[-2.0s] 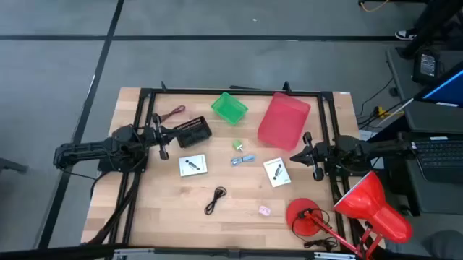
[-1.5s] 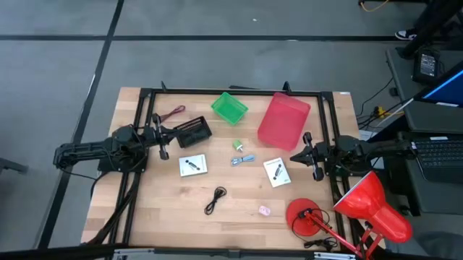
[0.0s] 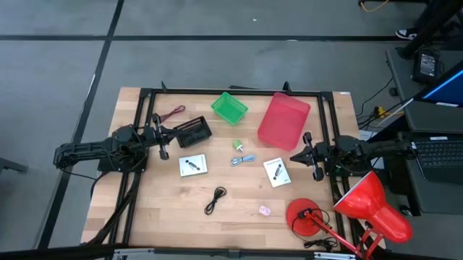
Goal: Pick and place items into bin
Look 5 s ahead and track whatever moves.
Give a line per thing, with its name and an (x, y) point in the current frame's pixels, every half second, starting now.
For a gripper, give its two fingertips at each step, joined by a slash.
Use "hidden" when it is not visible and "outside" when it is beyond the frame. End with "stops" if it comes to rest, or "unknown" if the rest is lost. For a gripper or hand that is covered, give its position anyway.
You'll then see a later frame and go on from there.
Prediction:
robot's left gripper: (182, 131)/(182, 131) (182, 131)/(182, 131) (182, 131)/(182, 131) (182, 131)/(182, 131) (182, 131)/(182, 131) (182, 131)/(182, 131) (182, 131)/(182, 131) (182, 131)/(182, 131) (184, 138)/(184, 138) (187, 135)/(187, 135) (190, 136)/(190, 136)

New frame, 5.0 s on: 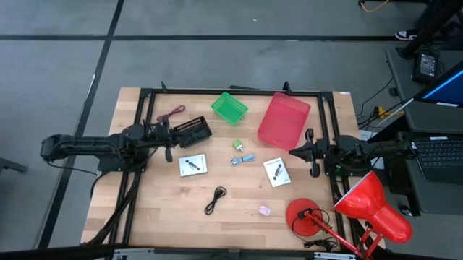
robot's left gripper: (190, 136)/(190, 136) (193, 136)/(193, 136) (194, 136)/(194, 136) (201, 142)/(201, 142) (211, 145)/(211, 145) (215, 145)/(215, 145) (223, 150)/(223, 150) (237, 149)/(237, 149) (240, 143)/(240, 143) (239, 138)/(239, 138) (239, 138)/(239, 138)
robot's right gripper: (290, 152)/(290, 152) (290, 152)/(290, 152) (290, 152)/(290, 152) (290, 152)/(290, 152) (292, 161)/(292, 161) (291, 159)/(291, 159) (295, 156)/(295, 156) (292, 155)/(292, 155) (293, 160)/(293, 160) (293, 169)/(293, 169) (291, 177)/(292, 177)

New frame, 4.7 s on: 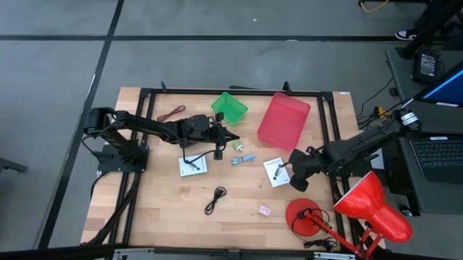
white product box: (277, 173) (277, 173) (277, 173) (277, 173) (277, 173) (274, 173) (271, 172) (268, 171) (265, 170) stops
robot's left gripper: (239, 138)/(239, 138) (239, 138)/(239, 138) (239, 138)/(239, 138) (239, 138)/(239, 138) (239, 137)/(239, 137) (239, 139)/(239, 139) (239, 142)/(239, 142) (241, 147)/(243, 152) (245, 162)/(247, 168) (248, 168)/(251, 173) (245, 161)/(249, 166)
robot's right gripper: (295, 173)/(295, 173) (291, 179)/(291, 179) (290, 181)/(290, 181) (291, 181)/(291, 181) (291, 181)/(291, 181) (289, 180)/(289, 180) (285, 179)/(285, 179) (281, 175)/(281, 175) stops

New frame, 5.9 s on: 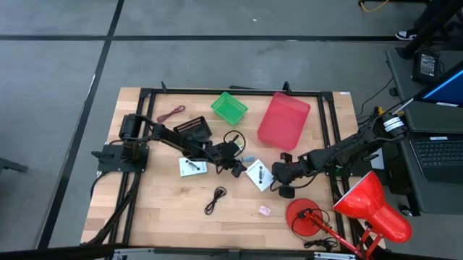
white product box: (260, 176) (258, 176) (256, 176) (256, 178) (255, 178) (255, 178) (249, 169) (241, 146) (232, 121) (230, 111) (227, 102)
robot's left gripper: (242, 166)/(247, 170) (242, 167)/(247, 171) (241, 169)/(246, 173) (246, 177)/(251, 180) (248, 175)/(252, 179) (251, 177)/(252, 179) (245, 167)/(245, 169) (237, 140)/(237, 142) (227, 120)/(227, 121) (224, 106)/(224, 108) (223, 102)/(224, 104)
robot's right gripper: (275, 180)/(275, 180) (273, 180)/(273, 180) (271, 180)/(271, 180) (271, 181)/(271, 181) (271, 181)/(271, 181) (270, 181)/(270, 181) (269, 177)/(269, 177) (269, 165)/(269, 165) (267, 157)/(267, 157) (264, 151)/(264, 151) (264, 148)/(264, 148)

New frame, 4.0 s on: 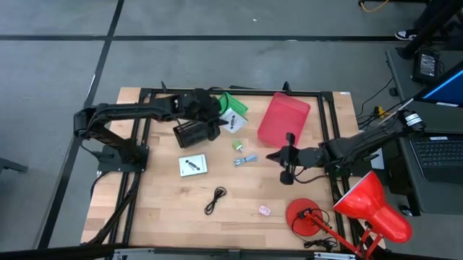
white product box: (232, 121) (230, 111) (227, 102) (228, 102) (229, 104) (230, 104) (230, 105) (230, 105) (230, 109) stops
robot's left gripper: (227, 120)/(227, 121) (224, 106)/(224, 108) (223, 102)/(224, 104) (224, 103)/(225, 104) stops
robot's right gripper: (267, 157)/(267, 157) (264, 151)/(264, 151) stops

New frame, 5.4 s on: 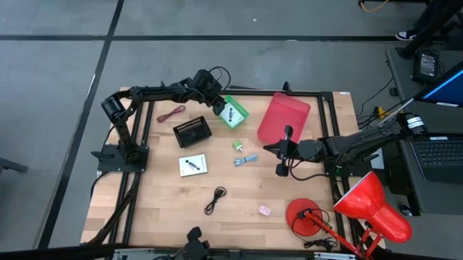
robot's left gripper: (224, 100)/(226, 103) (220, 102)/(220, 104) (207, 117)/(207, 117) (193, 127)/(193, 127) (181, 109)/(182, 111) (169, 104)/(173, 109) (167, 109)/(171, 114) (167, 113)/(170, 117) (166, 115)/(169, 119) stops

